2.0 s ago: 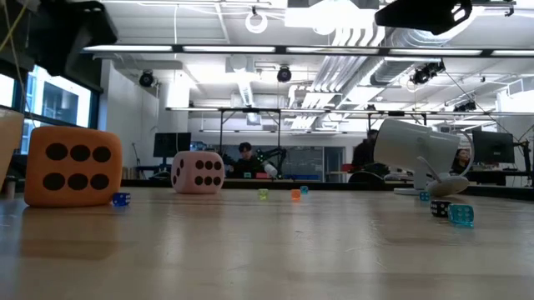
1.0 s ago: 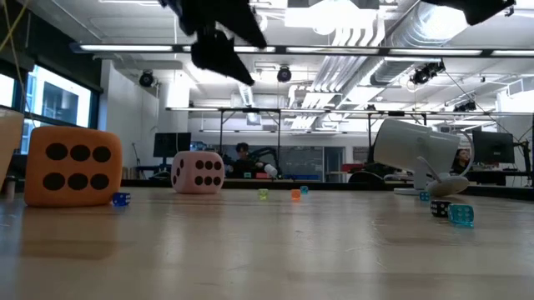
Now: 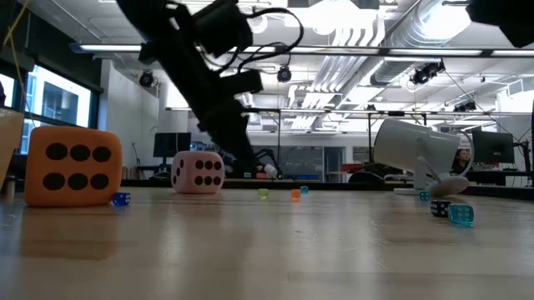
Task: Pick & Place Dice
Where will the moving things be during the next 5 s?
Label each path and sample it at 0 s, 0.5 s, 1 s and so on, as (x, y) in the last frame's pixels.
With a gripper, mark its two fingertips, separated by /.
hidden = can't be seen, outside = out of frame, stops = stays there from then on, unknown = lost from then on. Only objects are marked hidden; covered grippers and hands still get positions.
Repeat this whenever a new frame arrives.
small yellow-green die: (263, 193) (263, 193) (263, 193) (264, 193) (264, 193) (264, 193) (264, 194) (265, 194) (264, 194) (259, 193) (203, 83)
robot's left gripper: (249, 150)/(257, 159) (246, 161)/(258, 167) (247, 173)/(261, 179) (251, 173)/(267, 175) (254, 170)/(265, 178) (259, 178)/(271, 188) (260, 189)/(271, 195) (260, 192)/(267, 196) (263, 194)/(265, 196) (265, 182)/(267, 183) (220, 80)/(220, 78)
robot's right gripper: outside/(477, 13) outside/(482, 1) outside/(480, 1) outside/(468, 2) outside/(466, 3) outside/(466, 3) outside/(466, 5) outside/(467, 5) outside/(467, 5) outside/(467, 5) outside/(467, 11)

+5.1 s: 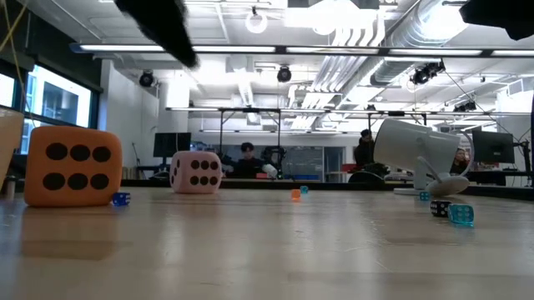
beige container: (8, 148) (8, 148) (8, 148) (8, 148) (8, 148) (8, 148) (8, 148) (8, 148) (12, 160) stops
robot's left gripper: (194, 54)/(193, 51) outside outside outside outside outside outside outside outside outside outside
robot's right gripper: outside/(467, 16) outside/(455, 14) outside/(408, 37) outside/(389, 37) stops

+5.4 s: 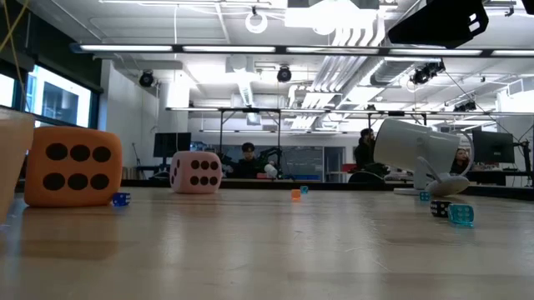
robot's left gripper: outside outside outside outside outside (93, 56)/(90, 46) (68, 81)/(92, 72) (79, 90)/(91, 78) (78, 104)/(87, 95) (73, 123)/(80, 119) (71, 124)/(75, 115)

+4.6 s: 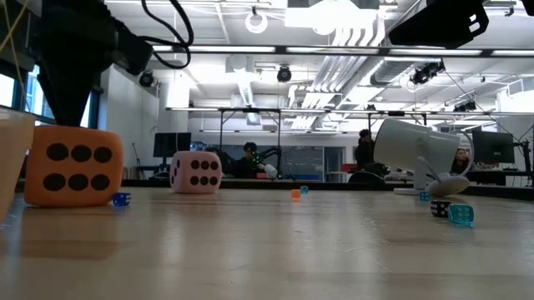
large orange die: (73, 167) (72, 167) (73, 161) (75, 162) (77, 161) (78, 162) (80, 162) (80, 162) (79, 163) (79, 163) (92, 141)
small dark blue die: (121, 199) (122, 199) (122, 199) (122, 199) (124, 199) (124, 199) (124, 199) (124, 199) (124, 199) (124, 199) (138, 200)
robot's left gripper: (75, 124)/(82, 118) (74, 124)/(79, 115) (73, 138)/(81, 134) (75, 140)/(83, 135) (78, 145)/(90, 143) (77, 147)/(91, 150) (79, 152)/(90, 161) (72, 154)/(83, 162) (72, 160)/(79, 174) (69, 162)/(74, 174) (98, 117)/(103, 110)

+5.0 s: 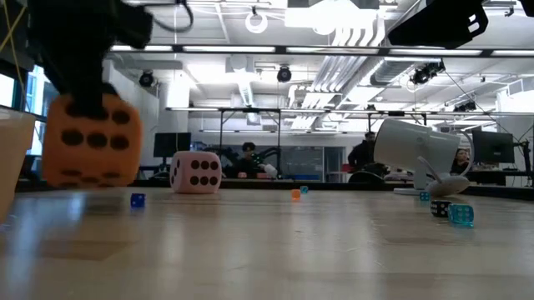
large orange die: (92, 141) (86, 156) (90, 159) (93, 161) (104, 166) (115, 167) stops
small dark blue die: (138, 200) (171, 199) (178, 199) stops
robot's left gripper: (98, 117)/(103, 110) (106, 39)/(99, 9) (121, 42)/(121, 16) (135, 80)/(133, 72) (133, 97)/(145, 86) (137, 102)/(155, 91) (121, 82)/(126, 63) (131, 74)/(141, 52) (131, 64)/(174, 32) (128, 51)/(189, 20) (137, 54)/(199, 29)
robot's right gripper: outside/(389, 40) outside/(389, 41) outside/(390, 41) outside/(390, 42) outside/(390, 42) (378, 12)/(372, 41) (319, 24)/(328, 50) (314, 38)/(325, 59) (316, 31)/(321, 58) stops

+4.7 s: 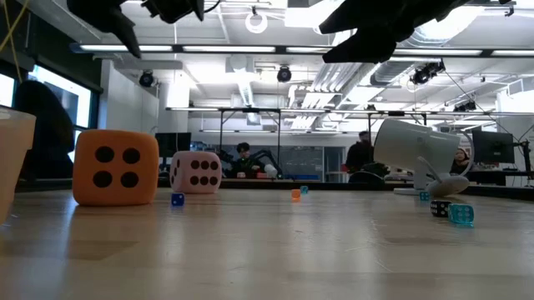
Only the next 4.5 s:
large orange die: (115, 167) (115, 167) (115, 167) (115, 167) (115, 167) (115, 167) (118, 166) (117, 167) (114, 167) (107, 144)
robot's left gripper: (146, 50)/(204, 14) (137, 64)/(195, 39) (98, 87)/(152, 88) (93, 96)/(162, 102) (99, 109)/(169, 114) (95, 121)/(167, 126) (84, 125)/(158, 132) (79, 150)/(155, 153) (81, 178)/(155, 175) (84, 160)/(155, 154)

